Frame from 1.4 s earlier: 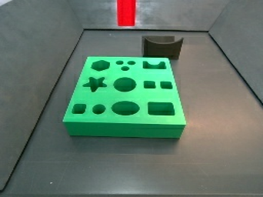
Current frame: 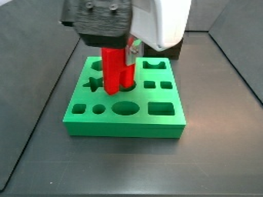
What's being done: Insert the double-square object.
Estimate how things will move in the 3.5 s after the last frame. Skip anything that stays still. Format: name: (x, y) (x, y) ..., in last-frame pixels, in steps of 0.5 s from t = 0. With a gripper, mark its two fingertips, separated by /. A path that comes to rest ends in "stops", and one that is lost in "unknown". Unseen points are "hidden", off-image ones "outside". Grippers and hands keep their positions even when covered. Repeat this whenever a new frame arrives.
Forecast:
red double-square peg: (118, 63) (130, 64) (142, 66) (149, 65) (156, 64) (162, 63) (162, 70) (159, 79)
robot gripper: (131, 64)/(112, 58) (141, 66)/(130, 58) (150, 67)/(146, 58) (157, 66)/(153, 58) (164, 66)/(160, 57) (170, 65)/(166, 57) (170, 71)/(167, 63) (166, 80)/(164, 71)

